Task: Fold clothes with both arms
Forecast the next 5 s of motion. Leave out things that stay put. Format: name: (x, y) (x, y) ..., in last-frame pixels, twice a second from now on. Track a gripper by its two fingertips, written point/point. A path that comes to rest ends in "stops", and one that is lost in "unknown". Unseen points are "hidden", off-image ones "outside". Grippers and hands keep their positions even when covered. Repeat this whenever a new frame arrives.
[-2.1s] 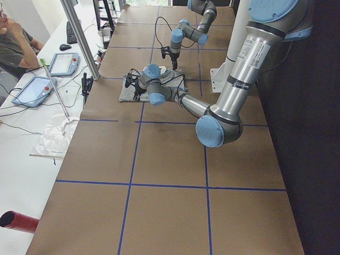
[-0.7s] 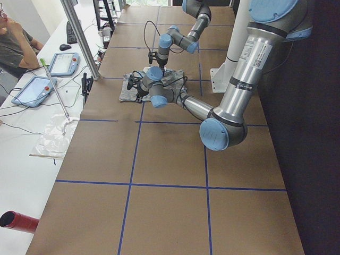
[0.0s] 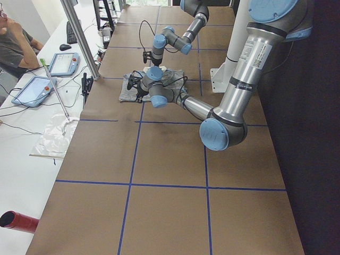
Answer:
robot's left gripper: (137, 102)/(138, 96) (137, 101)/(138, 95) (137, 99)/(138, 93) (137, 97)/(139, 91) (138, 96)/(139, 90) (138, 96)/(139, 90) (138, 96)/(139, 90) (138, 96)/(139, 91) (138, 96)/(139, 90) (155, 89)/(154, 83) (179, 94)/(177, 87)
robot's right gripper: (157, 78)/(157, 69) (156, 71)/(155, 62) (152, 70)/(153, 62) (154, 75)/(156, 68) (166, 73)/(171, 69) (172, 74)/(178, 71) (176, 75)/(181, 72) (178, 76)/(181, 74) (180, 74)/(180, 74) (180, 71)/(181, 71) (181, 71)/(181, 70)

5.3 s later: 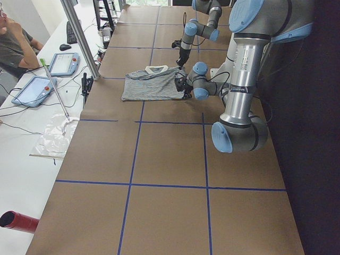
striped shirt: (155, 85) (155, 85) (155, 85) (155, 84) (153, 83) (149, 83) (146, 83) stops
robot's left gripper: (183, 98)/(181, 91) (184, 100)/(182, 94) (185, 98)/(185, 96) (189, 89)/(189, 89) (174, 78)/(174, 78) (148, 80)/(148, 80) (134, 89)/(134, 89) (119, 94)/(120, 90) (128, 86)/(129, 83) (146, 83)/(146, 83) (143, 85)/(143, 85)
robot's right gripper: (181, 71)/(181, 70) (181, 71)/(181, 70) (181, 71)/(181, 70) (182, 66)/(182, 66) (169, 59)/(169, 59) (145, 65)/(146, 65) (138, 69)/(138, 69) (125, 66)/(133, 65) (122, 60)/(132, 58) (125, 55)/(134, 53) (129, 55)/(137, 53)

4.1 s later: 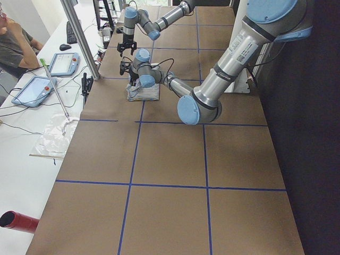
robot's left gripper: (135, 84)/(135, 84) (148, 84)/(148, 84) (138, 86)/(138, 86) (117, 86)/(117, 86) (109, 90)/(109, 90) (97, 114)/(97, 113) (85, 136)/(85, 135) (119, 161)/(125, 147) (138, 164)/(143, 147) (137, 159)/(142, 142) (135, 159)/(141, 142)
robot's right gripper: (123, 57)/(133, 56) (126, 55)/(135, 53) (130, 55)/(139, 53) (134, 56)/(142, 54) (133, 51)/(141, 50) (138, 34)/(143, 31) (152, 19)/(153, 15) (161, 16)/(160, 13) (164, 10)/(164, 6) stops

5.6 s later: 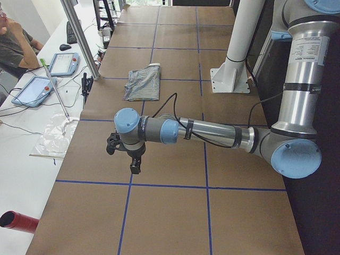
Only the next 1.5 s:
robot's left gripper: (138, 171)/(142, 153) (138, 171)/(142, 153) (137, 166)/(141, 149) (135, 160)/(140, 143)

